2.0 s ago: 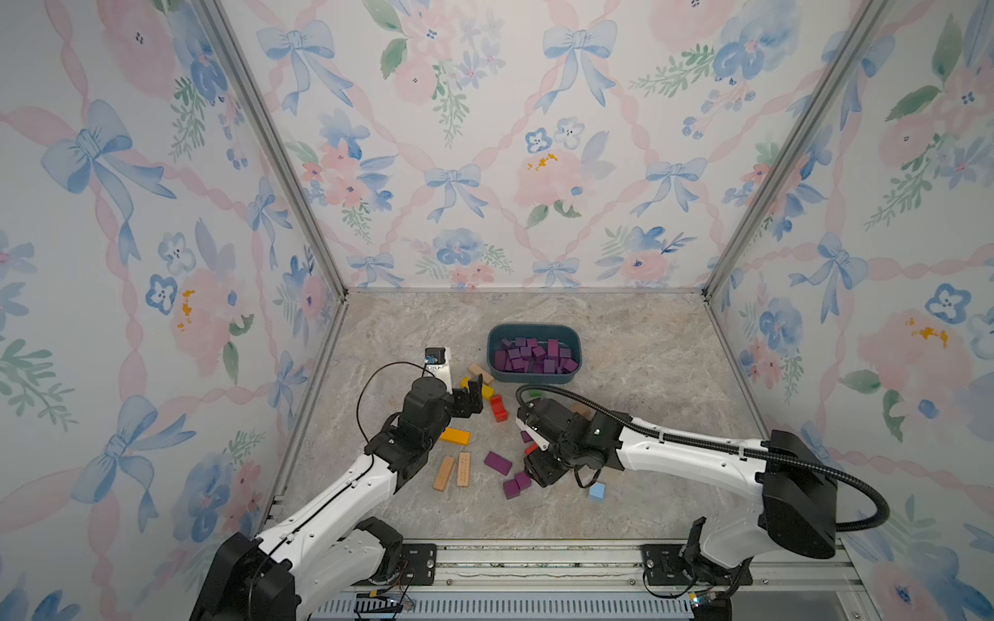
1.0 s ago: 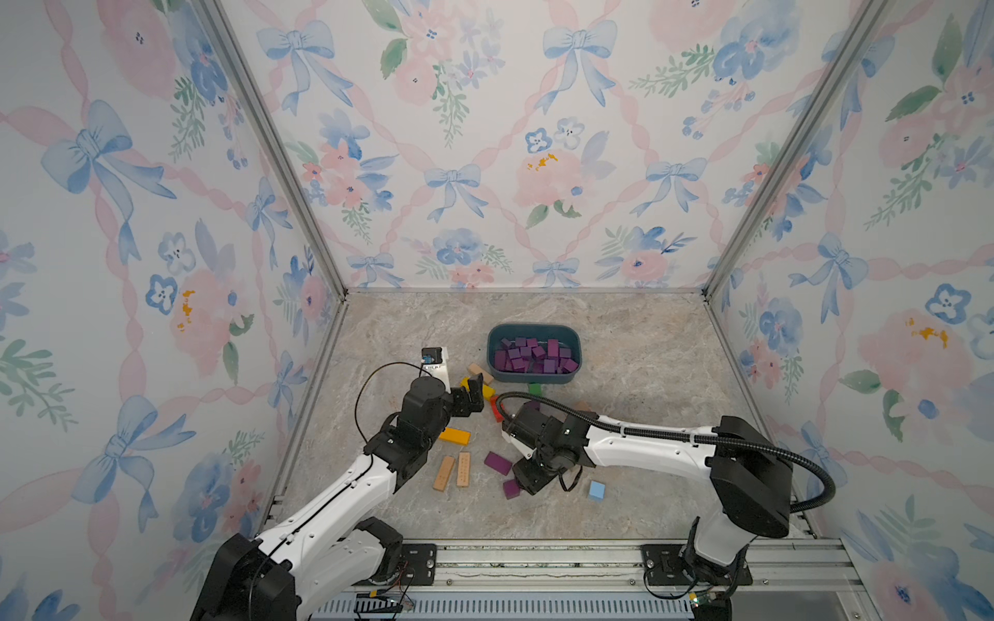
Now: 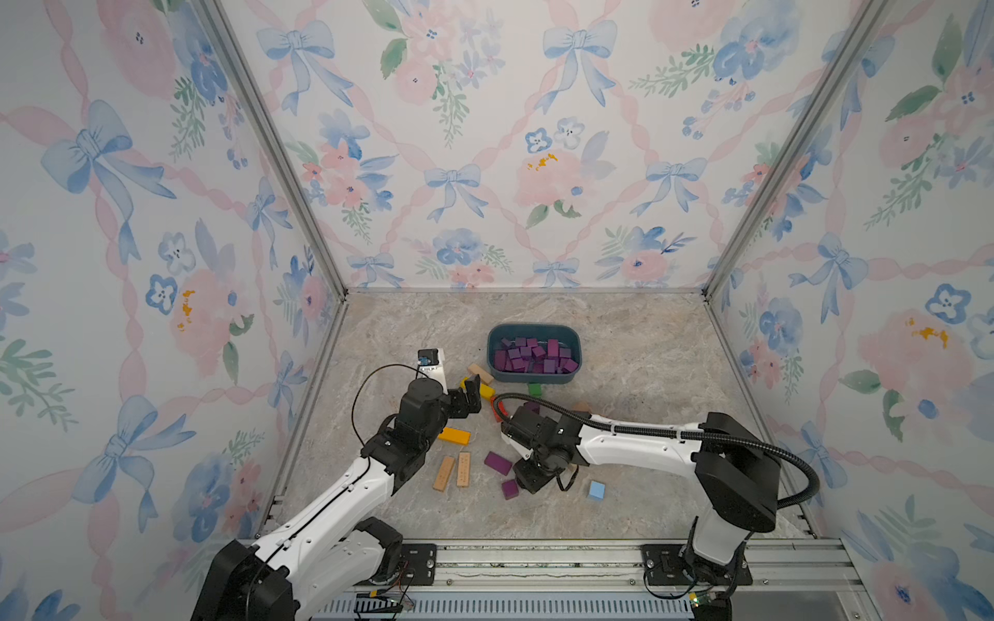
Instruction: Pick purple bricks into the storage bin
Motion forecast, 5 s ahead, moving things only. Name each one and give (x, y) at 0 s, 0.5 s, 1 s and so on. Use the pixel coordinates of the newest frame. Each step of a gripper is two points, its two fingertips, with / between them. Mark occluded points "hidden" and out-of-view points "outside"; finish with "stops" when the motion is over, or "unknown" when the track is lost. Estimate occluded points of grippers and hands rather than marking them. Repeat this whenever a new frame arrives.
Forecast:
robot's left gripper: (439, 379)/(478, 377) (439, 380)/(477, 378) (439, 383)/(477, 381) (440, 387)/(479, 385) (451, 389)/(488, 389) (456, 393)/(491, 393) (469, 421)/(503, 426) (480, 450)/(513, 459) stops
robot's right gripper: (521, 484)/(535, 472) (522, 483)/(532, 474) (528, 431)/(538, 426) (536, 344)/(548, 343) (540, 341)/(562, 341) (556, 349)/(585, 348) (573, 367)/(606, 364) (580, 372)/(615, 368) (585, 373)/(620, 369) (587, 374)/(623, 371) (592, 374)/(631, 371)

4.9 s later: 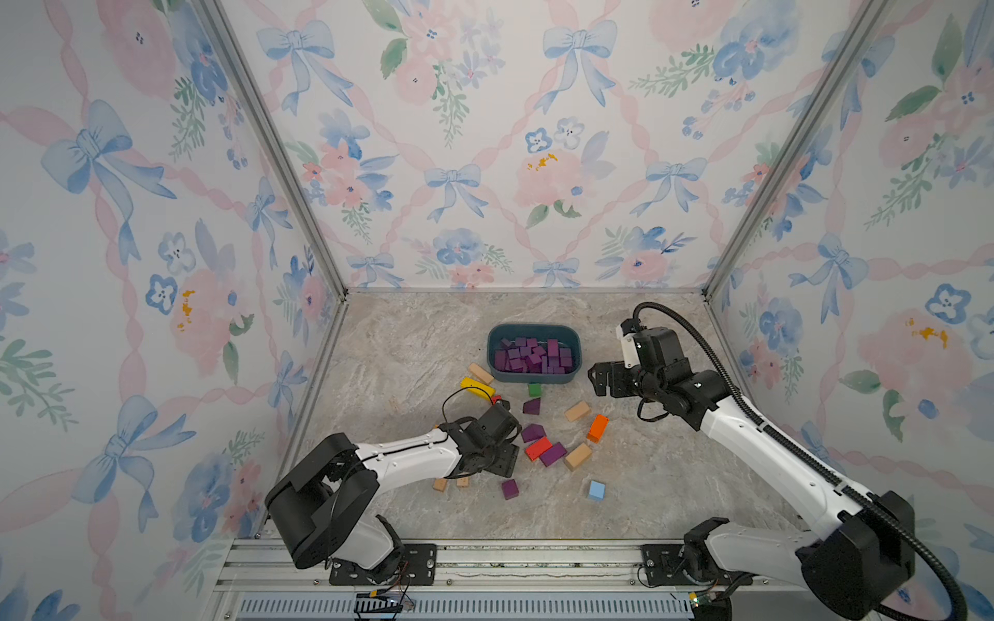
robot's left gripper: (484, 451)/(513, 461) (483, 452)/(513, 462) (482, 451)/(509, 461) (486, 448)/(508, 457) (495, 416)/(517, 423) (501, 348)/(524, 353) (492, 335)/(524, 341) (465, 336)/(504, 340) (442, 365)/(483, 369) (426, 366)/(468, 365) (416, 367)/(458, 364)
robot's right gripper: (591, 373)/(630, 370) (597, 374)/(635, 372) (603, 373)/(642, 372) (605, 372)/(644, 372) (607, 373)/(646, 374) (608, 376)/(647, 377) (602, 386)/(639, 385) (565, 425)/(599, 410) (530, 472)/(554, 456) (507, 486)/(527, 472) (500, 492)/(519, 479)

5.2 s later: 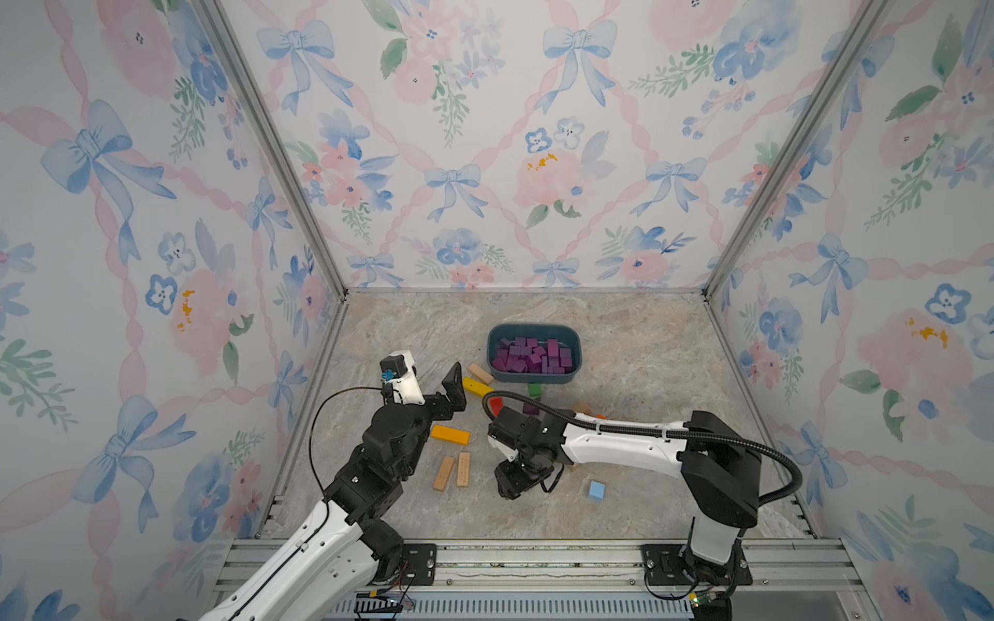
robot's left gripper: (416, 368)/(458, 364) (416, 369)/(458, 365) (415, 369)/(458, 365) (414, 370)/(457, 365) (417, 371)/(459, 366) (427, 367)/(469, 363) (446, 369)/(486, 369) (468, 375)/(506, 382) (485, 391)/(520, 403) (497, 411)/(526, 425) (506, 417)/(532, 431)
robot's right gripper: (501, 494)/(521, 482) (503, 496)/(521, 486) (506, 497)/(518, 489) (505, 468)/(516, 463) (513, 380)/(524, 379) (539, 348)/(555, 351) (543, 340)/(568, 344) (565, 361)/(593, 362) (582, 369)/(610, 370) (595, 378)/(622, 381) (596, 380)/(624, 383)

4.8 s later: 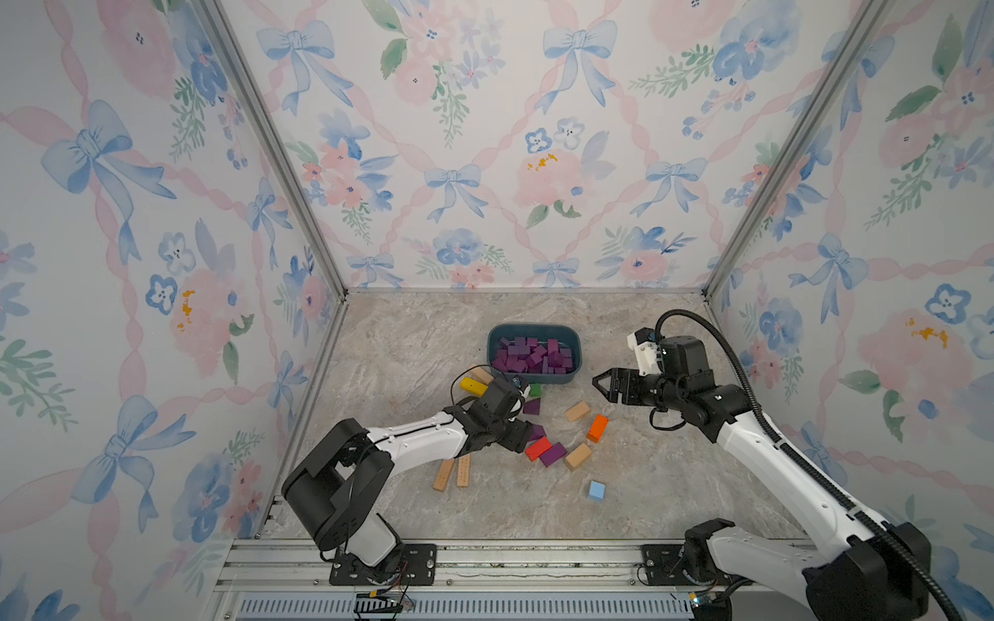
purple wedge brick: (533, 433) (533, 433) (533, 433) hidden hidden hidden hidden hidden hidden hidden (533, 360)
robot's left gripper: (504, 419)/(530, 433) (509, 423)/(534, 437) (516, 425)/(539, 438) (523, 426)/(543, 439) (527, 425)/(542, 433) (530, 423)/(540, 428) (534, 360)/(545, 364) (519, 340)/(535, 344) (507, 327)/(543, 335) (477, 350)/(517, 358) (452, 389)/(492, 395)
robot's right gripper: (595, 381)/(622, 383) (598, 379)/(627, 382) (603, 382)/(632, 386) (604, 385)/(634, 390) (608, 386)/(638, 391) (609, 386)/(639, 392) (609, 392)/(639, 398) (610, 396)/(641, 401) (613, 396)/(647, 400) (579, 397)/(613, 393) (549, 397)/(583, 387)

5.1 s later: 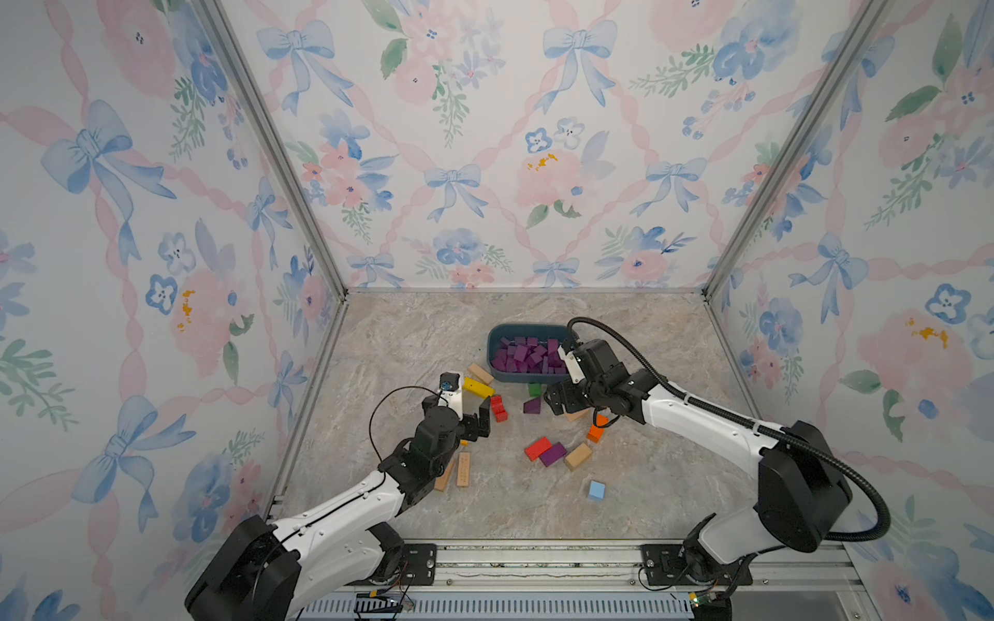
dark purple wedge brick: (531, 407) (531, 407) hidden hidden hidden hidden hidden hidden hidden (548, 365) (548, 365)
robot's left gripper: (449, 392)/(489, 399) (448, 398)/(487, 406) (449, 398)/(487, 406) (450, 399)/(488, 407) (448, 399)/(486, 407) (449, 400)/(487, 408) (448, 401)/(487, 408) (447, 400)/(486, 408) (447, 400)/(486, 408) (461, 405)/(498, 417) (483, 406)/(518, 422)
robot's right gripper: (545, 397)/(578, 387) (529, 407)/(555, 396) (527, 411)/(546, 397) (522, 407)/(538, 390) (522, 415)/(536, 399) (524, 417)/(535, 405) (525, 415)/(533, 407) (532, 370)/(542, 365) (545, 355)/(569, 351) (554, 351)/(591, 342) (572, 356)/(611, 348)

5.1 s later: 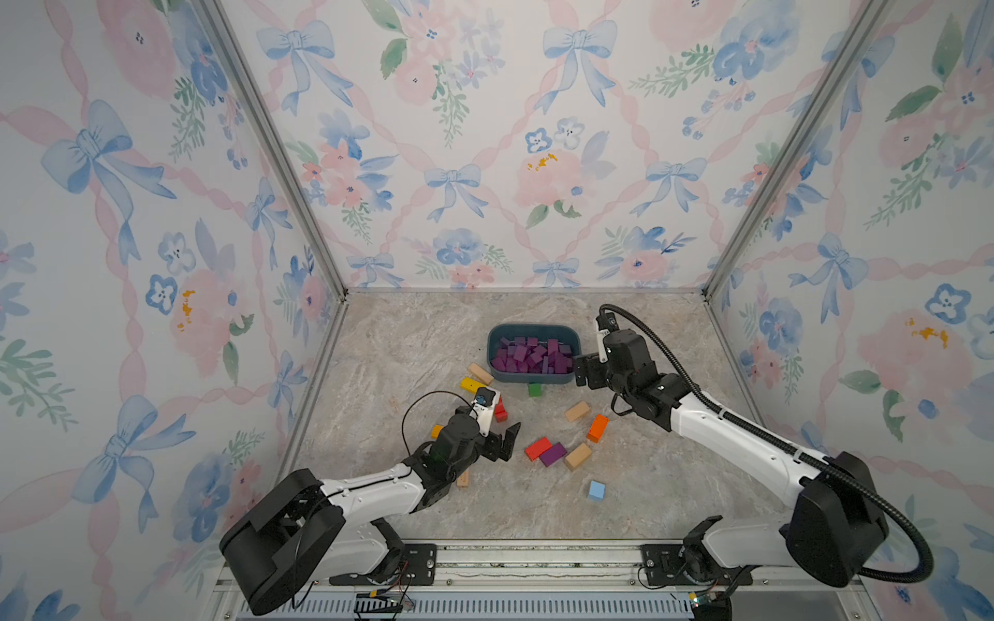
rectangular purple brick: (553, 455) (553, 455) (553, 455) (556, 453) (558, 450) (559, 450) (559, 449) (558, 411) (545, 341) (544, 357) (544, 357)
robot's left gripper: (485, 408)/(519, 425) (507, 432)/(538, 458) (537, 459)/(557, 487) (544, 461)/(562, 487) (538, 450)/(557, 472) (544, 445)/(557, 461) (555, 444)/(562, 453) (554, 409)/(562, 417) (535, 332)/(547, 337) (503, 328)/(538, 340) (417, 360)/(456, 362)
robot's right gripper: (575, 358)/(614, 350) (594, 355)/(634, 353) (594, 364)/(634, 362) (607, 368)/(646, 368) (608, 369)/(647, 369) (611, 368)/(649, 369) (615, 367)/(654, 369) (617, 369)/(656, 371) (618, 382)/(656, 385) (629, 378)/(668, 384) (658, 396)/(700, 405)

